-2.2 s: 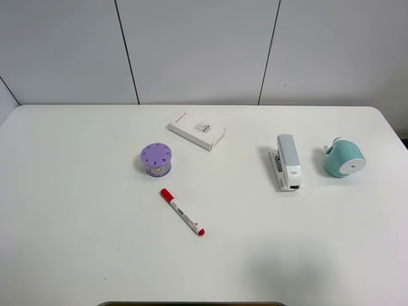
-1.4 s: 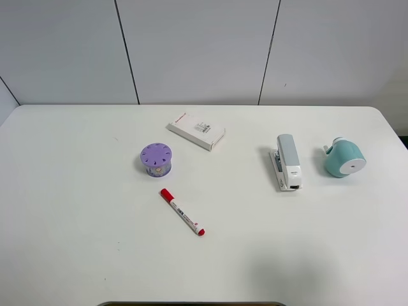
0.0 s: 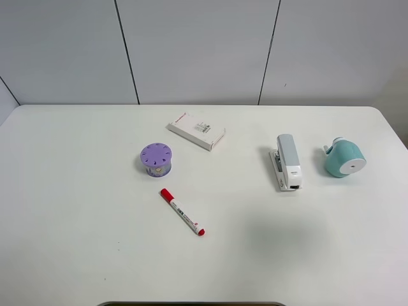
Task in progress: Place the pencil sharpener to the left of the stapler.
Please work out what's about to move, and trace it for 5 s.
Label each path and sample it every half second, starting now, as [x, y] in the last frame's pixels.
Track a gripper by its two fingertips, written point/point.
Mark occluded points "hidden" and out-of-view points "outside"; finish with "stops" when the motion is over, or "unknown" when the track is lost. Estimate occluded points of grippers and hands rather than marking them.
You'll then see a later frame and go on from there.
black robot gripper: outside outside outside [371, 138]/[407, 138] [349, 140]/[396, 140] [337, 151]/[380, 151] [329, 163]/[369, 162] [324, 167]/[364, 166] [325, 168]/[363, 166] [327, 167]/[363, 163] [328, 166]/[363, 162]

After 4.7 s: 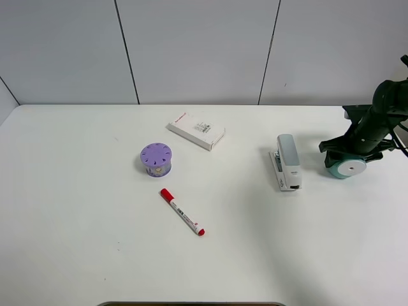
teal pencil sharpener: [345, 159] [346, 158] [350, 149] [349, 127] [317, 102] [274, 110] [248, 131] [241, 146] [241, 156] stops
black robot gripper: [328, 166]/[363, 163] [328, 166]/[364, 162] [333, 157]/[369, 153] [329, 134]/[369, 131] [296, 108]/[337, 105] [254, 117]/[293, 112] [229, 139]/[265, 133] [224, 155]/[257, 149] [224, 164]/[256, 158] stops

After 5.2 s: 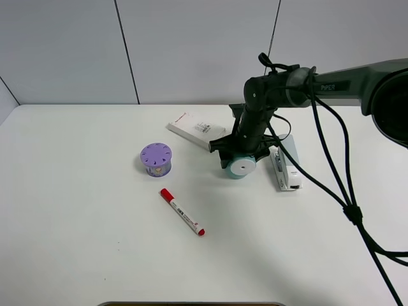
black robot gripper: [224, 168]/[256, 162] [223, 168]/[255, 162] [218, 170]/[255, 166] [216, 162]/[257, 159] [215, 150]/[258, 148] [232, 104]/[281, 101] [249, 59]/[305, 55] [298, 18]/[369, 10] outside outside outside

